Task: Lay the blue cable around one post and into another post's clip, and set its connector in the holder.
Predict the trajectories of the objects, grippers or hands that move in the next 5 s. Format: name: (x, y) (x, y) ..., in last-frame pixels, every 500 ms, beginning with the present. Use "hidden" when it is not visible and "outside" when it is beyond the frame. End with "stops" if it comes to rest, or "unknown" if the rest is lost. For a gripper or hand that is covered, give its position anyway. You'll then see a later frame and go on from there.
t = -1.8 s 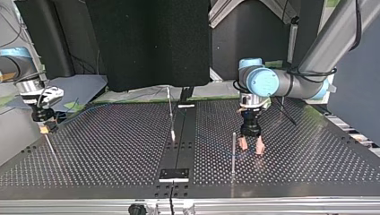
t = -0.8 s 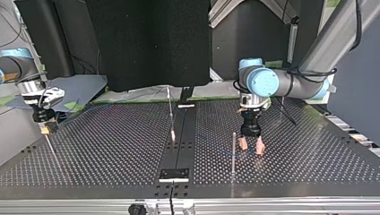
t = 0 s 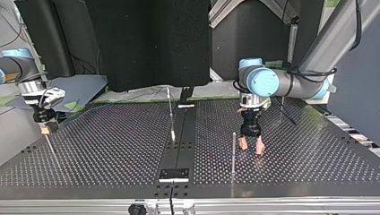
robot's left gripper: (250, 143) (250, 143) (250, 143) (251, 142) (250, 140) (246, 138) (251, 136) (255, 134) (258, 135) (257, 139) (251, 132)

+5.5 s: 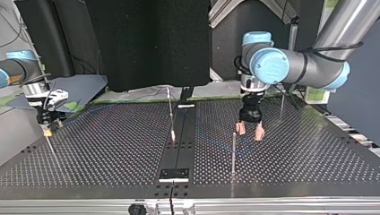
robot's left gripper: (249, 128) (258, 125) (259, 132) (264, 131) (250, 126) (240, 126) (240, 127) (239, 126) (238, 126) (238, 126) (240, 128)

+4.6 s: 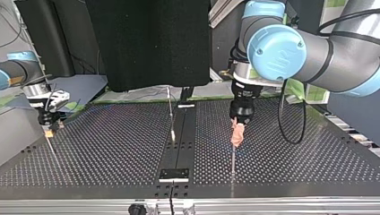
robot's left gripper: (238, 126) (241, 128) (242, 126) (242, 126) (243, 126) (246, 125) (247, 126) (247, 125) (247, 125) (246, 125) (238, 115)

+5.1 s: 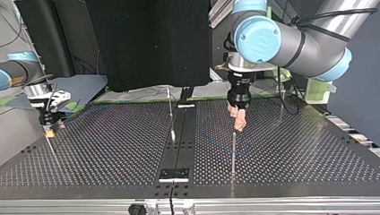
robot's left gripper: (237, 113) (232, 102) (222, 90) (221, 77) (224, 66) (227, 55) (225, 55) (224, 61) (224, 66) (224, 71) (225, 73)

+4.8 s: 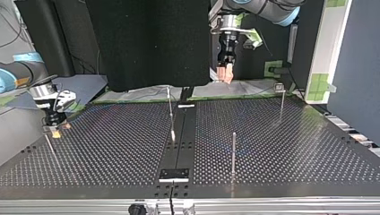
robot's left gripper: (225, 73) (225, 73) (226, 73) (227, 73) (228, 74) (228, 74) (229, 75) (229, 75) (229, 74) (232, 66) (233, 59)
robot's right gripper: (61, 130) (63, 130) (67, 128) (70, 122) (72, 122) (70, 122) (69, 122) (69, 118) (81, 114) (105, 105) (130, 89)

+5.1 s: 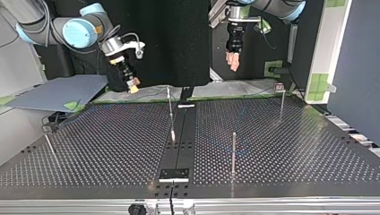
robot's left gripper: (233, 59) (233, 58) (234, 58) (234, 58) (235, 57) (235, 56) (237, 53) (235, 53) (235, 51) stops
robot's right gripper: (134, 86) (151, 74) (147, 71) (154, 69) (158, 65) (167, 58) (162, 58) (165, 55) stops

